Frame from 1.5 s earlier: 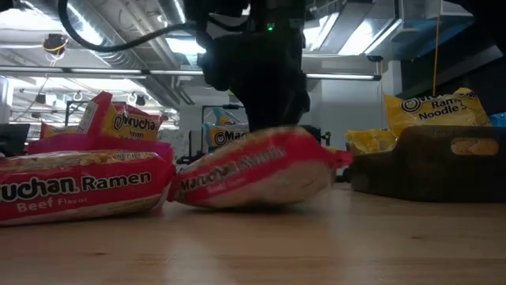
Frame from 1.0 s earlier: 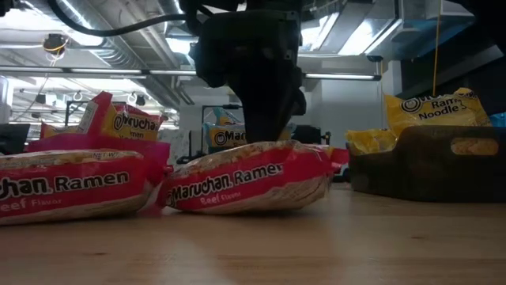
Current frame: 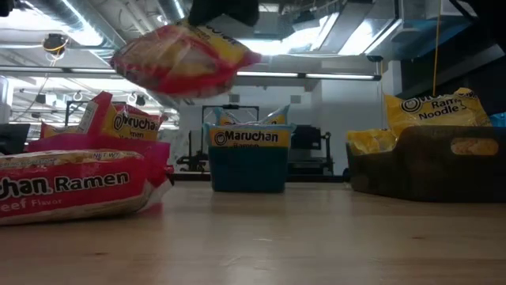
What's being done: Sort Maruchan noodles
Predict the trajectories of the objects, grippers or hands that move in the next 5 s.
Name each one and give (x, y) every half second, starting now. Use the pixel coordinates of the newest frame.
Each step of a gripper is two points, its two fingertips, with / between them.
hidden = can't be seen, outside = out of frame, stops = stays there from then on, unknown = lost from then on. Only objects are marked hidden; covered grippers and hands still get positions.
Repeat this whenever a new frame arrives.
red Maruchan ramen packet: (182, 60) (159, 66) (136, 72) (113, 78) (124, 123) (126, 133) stops
red Maruchan ramen packet: (117, 136) (117, 136) (117, 136) (117, 136) (125, 143) stops
robot's right gripper: (195, 28)/(195, 28) (151, 13)/(151, 13) (113, 44)/(113, 44) (112, 44)/(112, 44) (118, 94)/(118, 94) (109, 84)/(111, 88) outside/(101, 21) (95, 92)/(100, 102) (122, 119)/(125, 122) (120, 122)/(123, 123) (151, 97)/(154, 99)

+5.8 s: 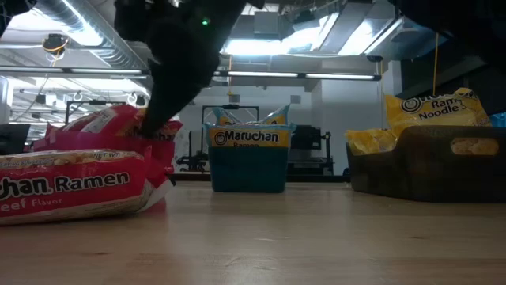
red Maruchan ramen packet: (126, 135) (127, 136) (153, 137) (154, 137) (148, 136) (142, 134) (142, 134) (142, 134) (142, 134) (143, 134) (145, 129)
red Maruchan ramen packet: (123, 144) (125, 146) (142, 148) (140, 148) (131, 147) (125, 146) stops
pink plastic basket: (103, 168) (104, 168) (135, 168) (133, 168) (122, 167) (113, 167) stops
robot's right gripper: (144, 134)/(146, 134) (138, 145)/(141, 144) (135, 148)/(136, 148) (111, 139)/(116, 140) (102, 133)/(107, 136) (96, 111)/(113, 123) outside/(123, 17) (167, 81)/(182, 90) (151, 102)/(167, 110) (151, 110)/(166, 117) (158, 113)/(158, 113)

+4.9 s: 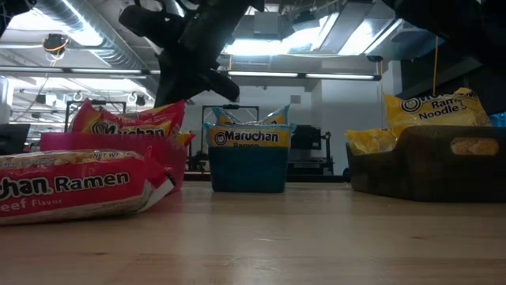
red Maruchan ramen packet: (144, 133) (147, 111) (150, 89) (157, 91) (151, 92) (152, 103) (149, 109) (149, 123) (149, 129) (149, 134) (149, 136)
robot's right gripper: (157, 113)/(159, 114) (159, 95)/(159, 95) (155, 62)/(155, 62) (156, 59)/(156, 59) (156, 56)/(156, 56) (160, 71)/(160, 71) (158, 73)/(158, 73) (154, 104)/(154, 104) (152, 109)/(151, 109) (149, 108)/(149, 108) (157, 116)/(156, 116)

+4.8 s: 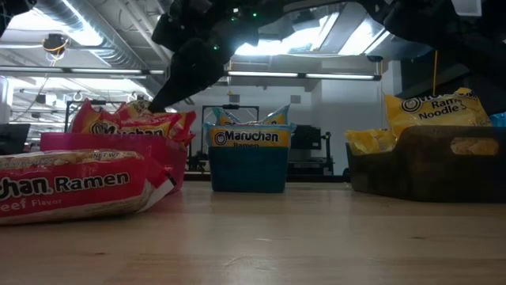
pink plastic basket: (113, 167) (113, 167) (113, 167) (113, 167) (114, 167) (115, 167) (115, 167) (115, 167) (121, 167) stops
robot's right gripper: (149, 108)/(149, 108) (155, 114)/(154, 113) (144, 54)/(146, 64) (134, 88)/(136, 93) (135, 142)/(136, 143) (136, 147)/(138, 148) (113, 97)/(115, 101) (99, 105)/(103, 108) (102, 148)/(106, 150) (88, 76)/(92, 83) outside

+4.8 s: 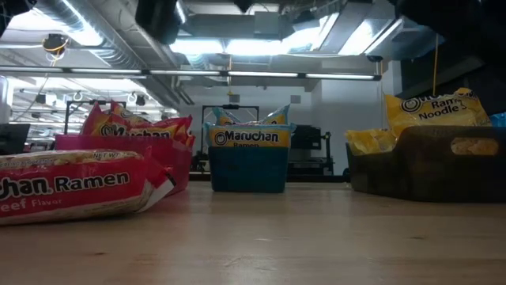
red Maruchan ramen packet: (58, 187) (58, 187) (45, 190) (32, 194) (22, 196) (16, 197) (10, 197) (7, 195) (14, 198) (8, 198) (0, 200)
robot's right gripper: outside outside (40, 99)/(76, 122) outside/(52, 169) (13, 127)/(54, 149) (85, 156)/(119, 178) (75, 137)/(112, 167) (84, 153)/(87, 156) (55, 147)/(107, 177) (47, 133)/(118, 179) outside/(67, 170)

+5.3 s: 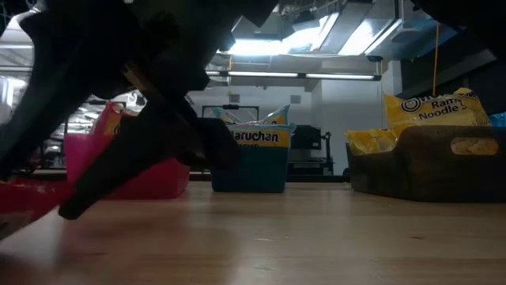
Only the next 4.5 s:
red Maruchan ramen packet: (0, 206) (0, 180) hidden (40, 107) (95, 64) (129, 78) (135, 100) (136, 120) (132, 133) (130, 131)
pink plastic basket: (128, 167) (128, 167) (128, 167) (128, 167) (128, 167) (128, 167) (128, 167) (128, 167) (140, 167) (139, 167)
robot's right gripper: outside/(61, 207) outside outside (55, 23)/(55, 23) outside (146, 26)/(146, 26) (145, 65)/(145, 65) (154, 93)/(154, 93) (163, 118)/(163, 118) (143, 87)/(150, 92)

